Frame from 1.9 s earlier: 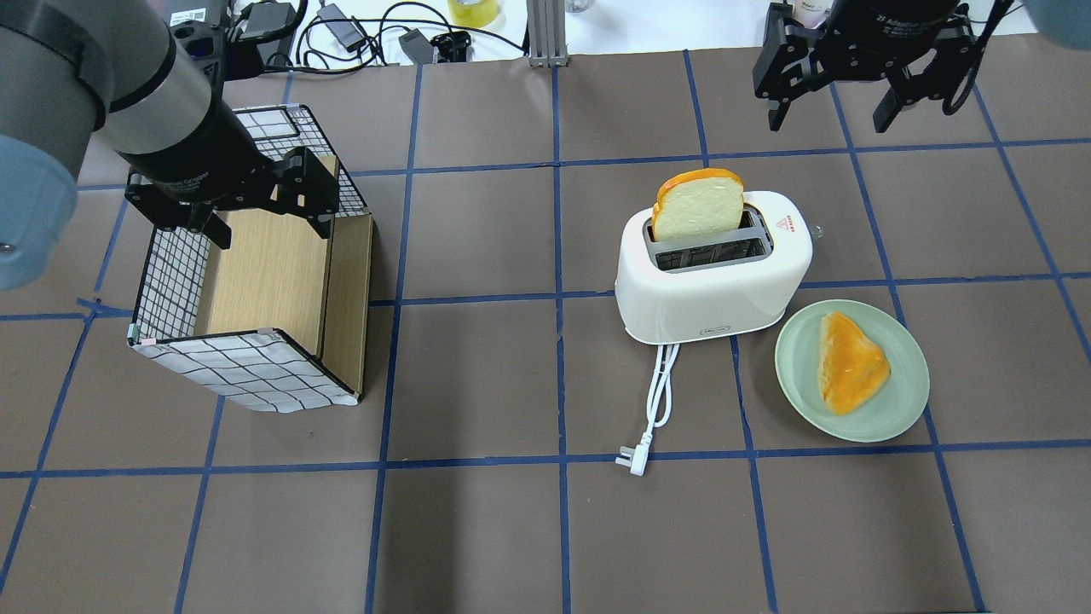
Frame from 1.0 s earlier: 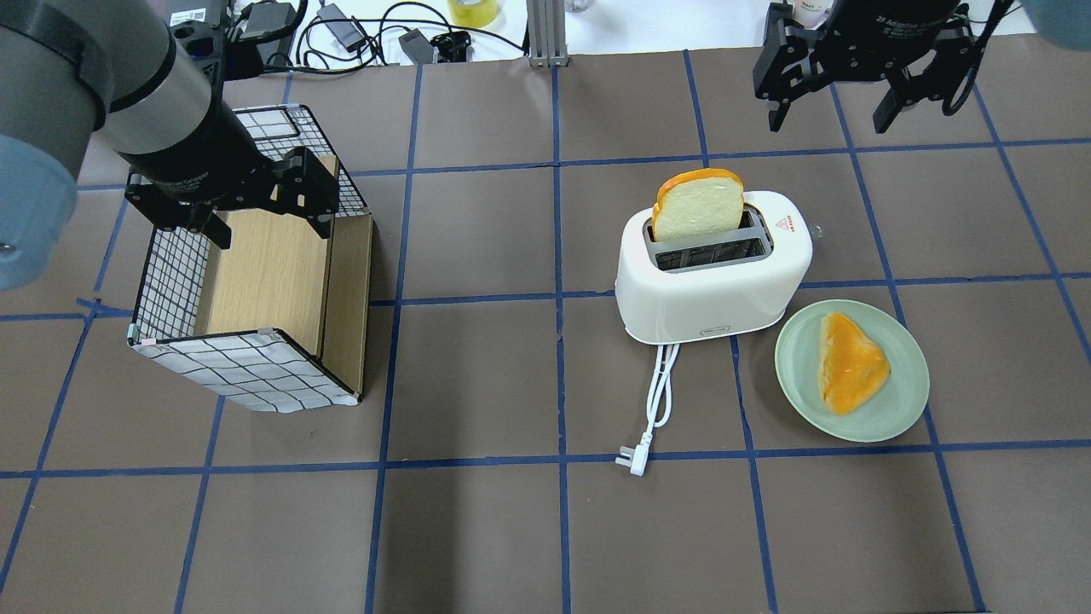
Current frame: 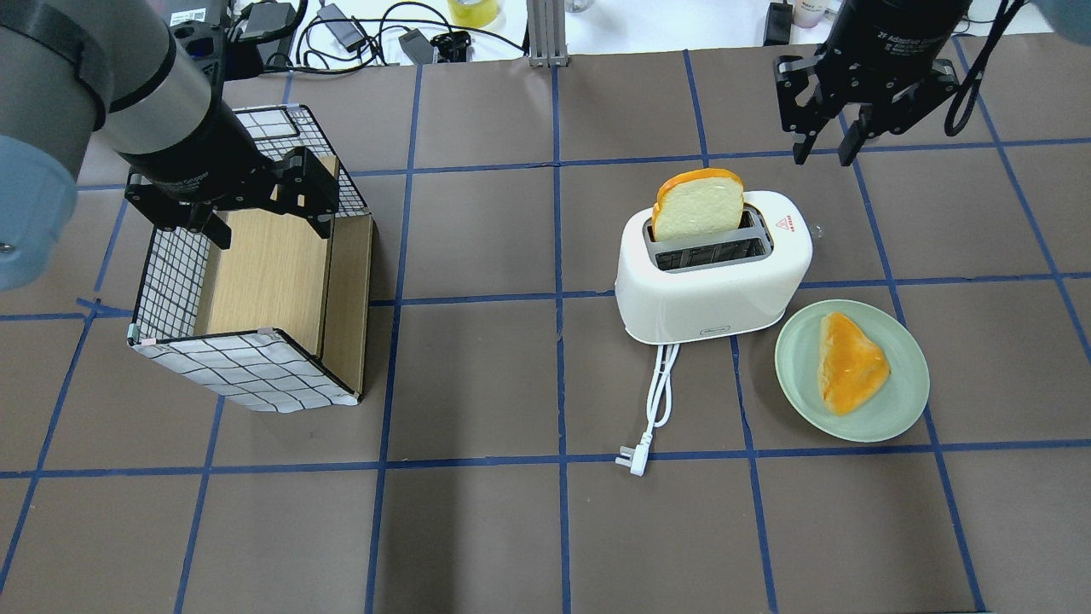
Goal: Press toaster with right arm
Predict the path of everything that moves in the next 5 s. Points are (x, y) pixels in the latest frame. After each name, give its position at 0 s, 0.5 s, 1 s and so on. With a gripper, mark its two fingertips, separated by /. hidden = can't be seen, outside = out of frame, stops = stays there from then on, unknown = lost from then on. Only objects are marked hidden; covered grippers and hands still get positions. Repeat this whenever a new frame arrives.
bread slice: (699, 210) (699, 210) (699, 210) (699, 210) (699, 210) (699, 210) (699, 210) (699, 211) (699, 216) (697, 224) (701, 232)
robot's right gripper: (795, 157)/(844, 159) (833, 153)/(834, 153) (886, 156)/(886, 156) (868, 173)/(869, 173) (836, 192)/(836, 192) (826, 202)/(826, 202) (817, 217)/(817, 218) (814, 223)/(814, 223) (813, 224)/(813, 224) (809, 230)/(810, 230) (805, 238)/(805, 238)

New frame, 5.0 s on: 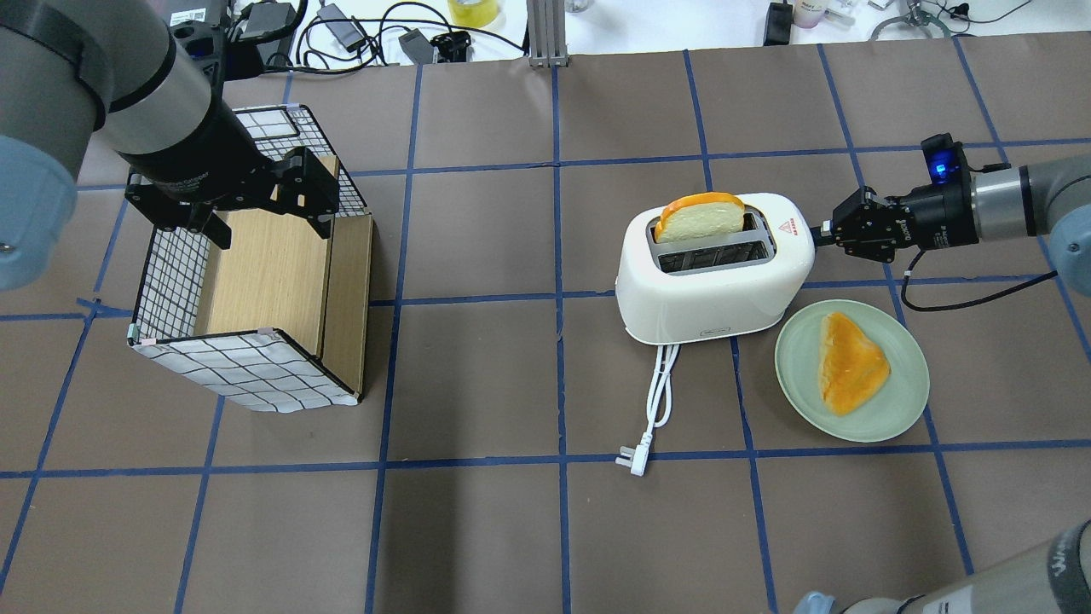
robot's right gripper: (805, 238)/(805, 238) (804, 239)/(804, 239) (803, 240)/(804, 240) (807, 236)/(808, 237) (818, 228)/(818, 228) (855, 205)/(855, 205) (856, 164)/(856, 164) (797, 162)/(797, 162) (774, 171)/(774, 171) (790, 166)/(792, 166) (759, 140)/(818, 141)

